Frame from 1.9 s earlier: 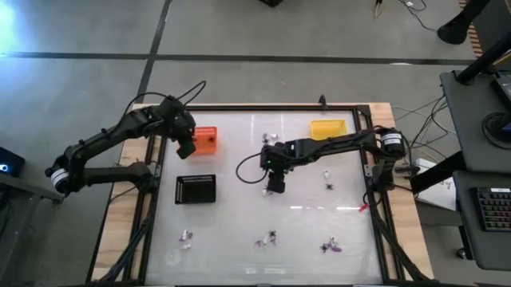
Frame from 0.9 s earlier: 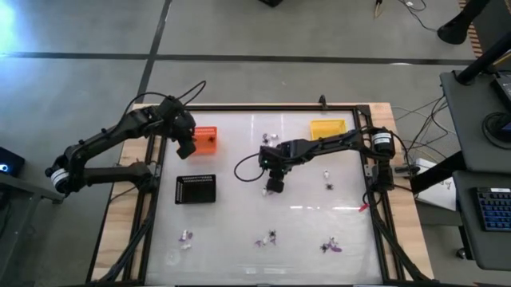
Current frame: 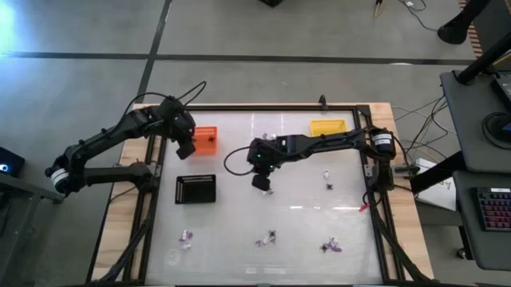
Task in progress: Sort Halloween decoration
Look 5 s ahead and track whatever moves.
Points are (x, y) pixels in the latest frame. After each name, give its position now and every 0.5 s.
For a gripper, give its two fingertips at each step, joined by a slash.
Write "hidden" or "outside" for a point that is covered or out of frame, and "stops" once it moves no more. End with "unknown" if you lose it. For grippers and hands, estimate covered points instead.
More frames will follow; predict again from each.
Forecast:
small white ghost: hidden hidden hidden (211, 173) (205, 183) (203, 190) (206, 188) (193, 195) stops
robot's left gripper: (193, 137)/(195, 141) (194, 134)/(196, 139) (194, 134)/(196, 139) (194, 134)/(196, 139) (194, 134)/(196, 139) (194, 135)/(196, 139) (194, 135)/(196, 139) (192, 142)/(194, 146) (197, 155)/(197, 160) (196, 168)/(196, 173) (196, 169)/(196, 173)
robot's right gripper: (253, 171)/(253, 171) (232, 171)/(232, 171) (222, 173)/(222, 173) (213, 174)/(213, 174) (205, 187)/(205, 187) (206, 188)/(206, 188) (208, 189)/(209, 186) (218, 186)/(220, 181) (256, 178)/(258, 172) (275, 178)/(278, 172) (307, 168)/(312, 164)

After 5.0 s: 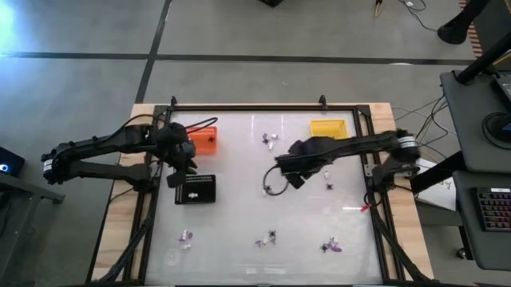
robot's left gripper: (196, 169)/(196, 173) (194, 178)/(194, 182) (184, 204)/(184, 209) (185, 212)/(186, 217) (183, 232)/(186, 236) (185, 236)/(189, 239) (187, 233)/(191, 236) stops
robot's right gripper: (307, 168)/(312, 164) (322, 169)/(327, 165) (323, 168)/(328, 165) (321, 167)/(326, 164) (319, 167)/(324, 164) (308, 168)/(313, 165) stops

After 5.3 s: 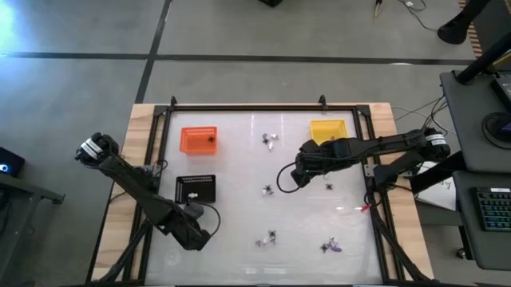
small purple bat: hidden hidden (220, 171) (235, 154) (243, 154) hidden hidden hidden hidden hidden hidden
robot's left gripper: (196, 231)/(196, 231) (210, 200)/(210, 200) (219, 169)/(219, 169) (234, 147)/(234, 147) (242, 155)/(242, 155) (249, 152)/(249, 152) (253, 153)/(253, 153) (251, 153)/(251, 153) (250, 151)/(250, 151) stops
robot's right gripper: (304, 169)/(309, 166) (282, 174)/(285, 170) (266, 170)/(269, 165) (251, 171)/(252, 165) (248, 160)/(248, 154) (247, 155)/(248, 150) (248, 154)/(249, 151) stops

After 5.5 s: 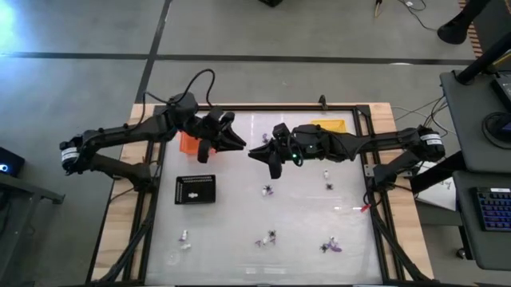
robot's left gripper: (245, 144)/(243, 146) (231, 148)/(230, 151) (228, 148)/(227, 151) (227, 142)/(227, 145) (225, 132)/(226, 135) (223, 126)/(224, 129) (216, 132)/(217, 135) (206, 149)/(207, 152) (203, 160)/(204, 163) (189, 190)/(190, 193) (181, 211)/(183, 213)
robot's right gripper: (250, 153)/(250, 152) (265, 148)/(266, 148) (296, 142)/(297, 141) (319, 132)/(320, 131) (330, 134)/(332, 134) (326, 131)/(331, 129) (313, 124)/(319, 122) (298, 121)/(303, 119) (290, 135)/(295, 133) stops

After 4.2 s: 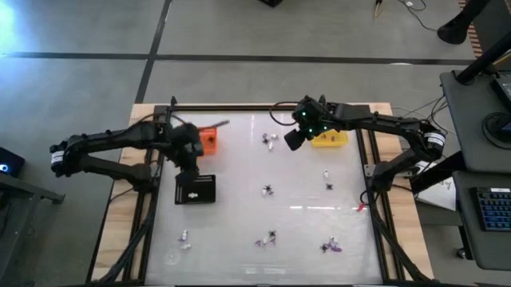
small white ghost: (184, 234) (184, 234) (184, 234) hidden hidden hidden hidden hidden hidden hidden (208, 184)
robot's left gripper: (198, 172)/(198, 175) (187, 202)/(188, 204) (181, 215)/(183, 217) (182, 231)/(185, 232) (183, 238)/(186, 239) (183, 236)/(186, 238) (187, 235)/(187, 235) (183, 207)/(183, 207) (182, 192)/(182, 192) (190, 187)/(191, 188) (193, 184)/(195, 187)
robot's right gripper: (289, 139)/(293, 136) (289, 138)/(293, 136) (291, 140)/(296, 138) (297, 144)/(301, 141) (297, 145)/(301, 141) (296, 146)/(300, 142) (296, 146)/(300, 142) (296, 146)/(300, 142) (296, 146)/(300, 142) (300, 149)/(304, 146) (301, 153)/(305, 150)

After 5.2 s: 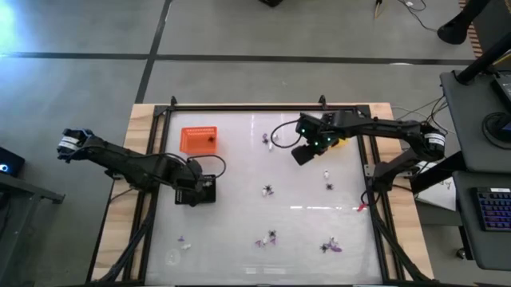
robot's left gripper: (192, 183)/(195, 186) (193, 181)/(195, 184) (193, 179)/(195, 183) (196, 177)/(198, 181) (200, 175)/(202, 178) (200, 175)/(202, 178) (200, 175)/(202, 178) (200, 175)/(202, 178) (200, 175)/(202, 178) (199, 174)/(201, 178) (196, 170)/(197, 174)
robot's right gripper: (303, 158)/(308, 155) (299, 181)/(303, 177) (315, 216)/(319, 211) (336, 241)/(340, 235) (341, 251)/(343, 245) (337, 251)/(340, 245) (337, 254)/(340, 249) (339, 253)/(340, 250) (339, 258)/(339, 258) (331, 246)/(331, 246) (308, 205)/(308, 205)

